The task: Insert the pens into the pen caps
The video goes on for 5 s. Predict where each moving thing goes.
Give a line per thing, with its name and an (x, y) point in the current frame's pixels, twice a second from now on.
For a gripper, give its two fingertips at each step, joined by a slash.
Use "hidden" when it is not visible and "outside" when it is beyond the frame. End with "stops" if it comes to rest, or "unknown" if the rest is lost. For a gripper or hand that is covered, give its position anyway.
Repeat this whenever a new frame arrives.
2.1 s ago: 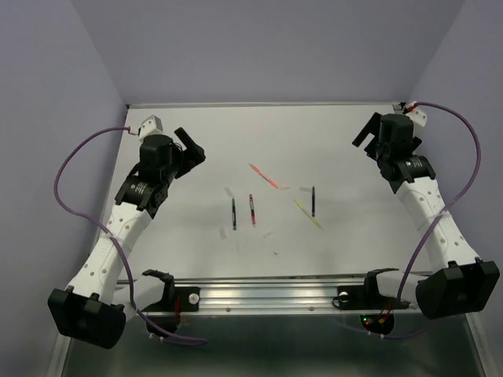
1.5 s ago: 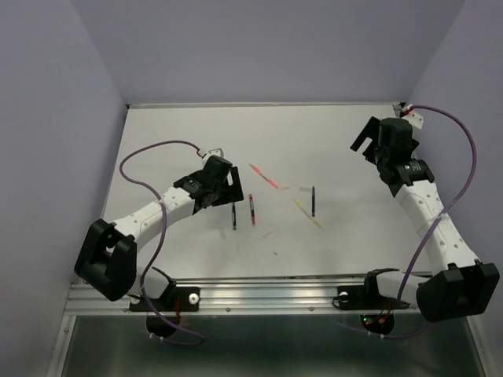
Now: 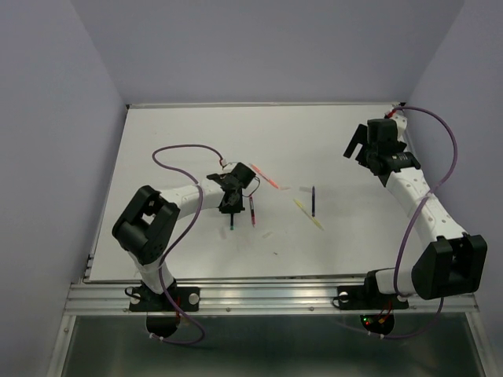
dark green pen: (232, 214) (225, 188) (198, 199) (196, 209) (196, 209) (196, 210) (207, 204) (232, 188) (253, 183) (256, 180) (254, 178)
clear pen cap: hidden hidden (229, 192) hidden hidden hidden hidden (267, 128) (262, 137) (260, 142) (259, 143)
robot's left gripper: (231, 211)/(233, 211) (223, 182)/(225, 181) (193, 197)/(195, 196) (193, 204)/(194, 203) (194, 205)/(196, 204) (194, 205)/(196, 204) (198, 204)/(199, 203) (231, 184)/(233, 184) (256, 179)/(258, 180) (257, 178)/(258, 179) (253, 174)/(254, 175)
robot's right gripper: (354, 151)/(380, 162) (315, 154)/(341, 155) (240, 179)/(258, 166) (223, 195)/(231, 187) (228, 190)/(233, 184) (225, 191)/(229, 187) (229, 186)/(229, 185) (264, 125)/(265, 125) (262, 133)/(262, 133) (259, 138)/(259, 138) (259, 140)/(259, 140)

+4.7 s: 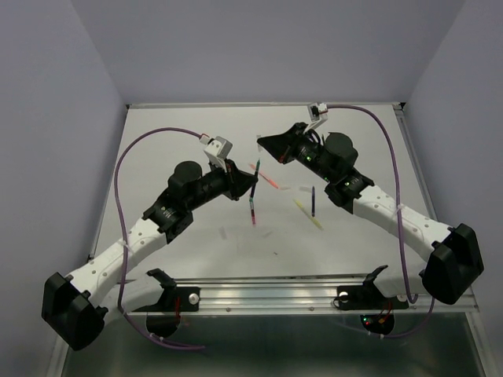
robot's left gripper: (255, 177)/(257, 177) (253, 174)/(254, 174) (253, 173)/(255, 174) (254, 171)/(255, 172) (254, 171)/(255, 171) (253, 170)/(255, 171) (254, 169)/(255, 170) (255, 170)/(257, 170) (254, 170)/(255, 170) (253, 169)/(254, 170) (253, 165)/(254, 166)

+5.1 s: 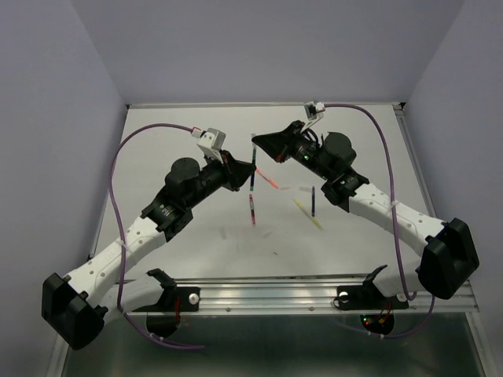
dark green pen: (253, 169) (254, 167) (255, 163) (254, 160) (253, 160) (251, 161) (251, 162) (252, 156) (242, 147) (215, 153) (184, 162)
clear pen cap: (254, 142) (255, 140) (256, 137) (256, 134) (256, 136) (254, 138) (254, 140) (254, 133) (241, 124) hidden hidden
robot's left gripper: (253, 164)/(254, 165) (253, 161)/(254, 162) (254, 158)/(255, 159) (253, 155)/(254, 155) (253, 154)/(254, 155) (250, 155)/(251, 155) (249, 157)/(251, 158) (252, 150)/(254, 150) (242, 142)/(244, 142) (202, 140)/(204, 140) (181, 159)/(182, 159)
robot's right gripper: (254, 137)/(254, 137) (255, 136)/(255, 136) (256, 134)/(257, 134) (255, 132)/(256, 132) (255, 134)/(255, 134) (253, 137)/(253, 137) (251, 141)/(252, 141) (251, 136)/(259, 134) (250, 134)/(272, 134) (289, 130)/(315, 136) (300, 146)/(325, 151)

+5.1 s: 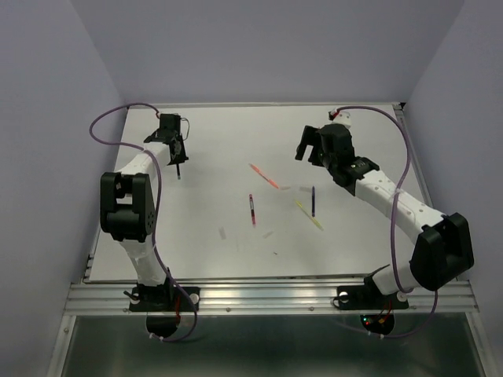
robot's left gripper: (177, 161)/(179, 161) (175, 169)/(178, 169) (170, 168)/(182, 166) (209, 138)/(231, 151) (251, 140)/(250, 167) (253, 178)/(241, 199) (257, 190)/(243, 207) (255, 203)/(247, 212) (249, 210)/(247, 212) (248, 208)/(247, 211) (252, 182)/(251, 184)
robot's right gripper: (300, 147)/(326, 152) (301, 149)/(327, 153) (301, 148)/(327, 152) (302, 146)/(329, 149) (312, 156)/(339, 158) (322, 155)/(350, 160) (321, 169)/(348, 174) (324, 171)/(351, 176) (324, 174)/(351, 179) (324, 175)/(350, 180) (328, 167)/(356, 173)

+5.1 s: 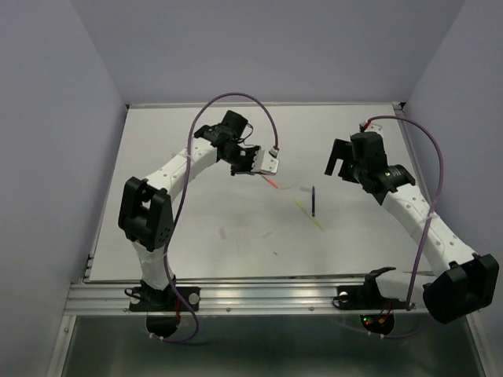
red pen: hidden (249, 126) (200, 174) (179, 197) (177, 201) (177, 202) (178, 202) (187, 198) (229, 199) (246, 216) (257, 227)
robot's left gripper: (255, 172)/(255, 175) (248, 130)/(250, 132) (201, 180)/(204, 179) (179, 205)/(182, 203) (178, 207)/(181, 205) (180, 207)/(182, 205) (180, 207)/(182, 205) (186, 202)/(189, 201) (229, 203)/(232, 204) (246, 228)/(246, 229) (255, 232)/(256, 232)
robot's right gripper: (330, 166)/(358, 172) (320, 172)/(347, 174) (259, 211)/(282, 202) (223, 230)/(239, 219) (220, 231)/(230, 225) (220, 234)/(229, 229) (223, 233)/(227, 230) (245, 219)/(247, 218) (266, 183)/(266, 181) (288, 170)/(287, 168) (285, 182)/(284, 180)

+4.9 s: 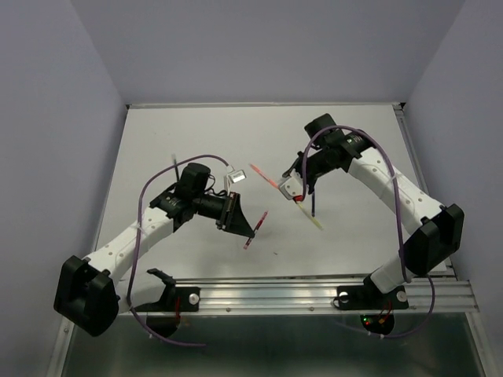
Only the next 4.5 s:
red pen: (256, 229) (261, 223) (263, 224) (264, 223) (265, 222) (266, 222) (266, 221) (268, 221) (273, 221) (280, 216)
clear pen cap: hidden hidden (281, 192) (281, 196) (281, 199) (281, 199) (281, 199) (281, 202) (283, 205) (288, 200)
robot's left gripper: (254, 234)/(254, 234) (258, 229)/(258, 230) (261, 227)/(262, 227) (262, 227)/(263, 227) (263, 227)/(264, 227) (263, 227)/(264, 227) (263, 227)/(264, 227) (266, 224)/(267, 224) (270, 224)/(271, 224) (279, 217)/(280, 216)
robot's right gripper: (284, 179)/(283, 177) (284, 188)/(283, 186) (283, 191)/(282, 189) (284, 194)/(282, 193) (285, 198)/(284, 197) (284, 198)/(282, 197) (283, 198)/(281, 196) (285, 201)/(283, 199) (286, 204)/(285, 203) (289, 199)/(288, 198)

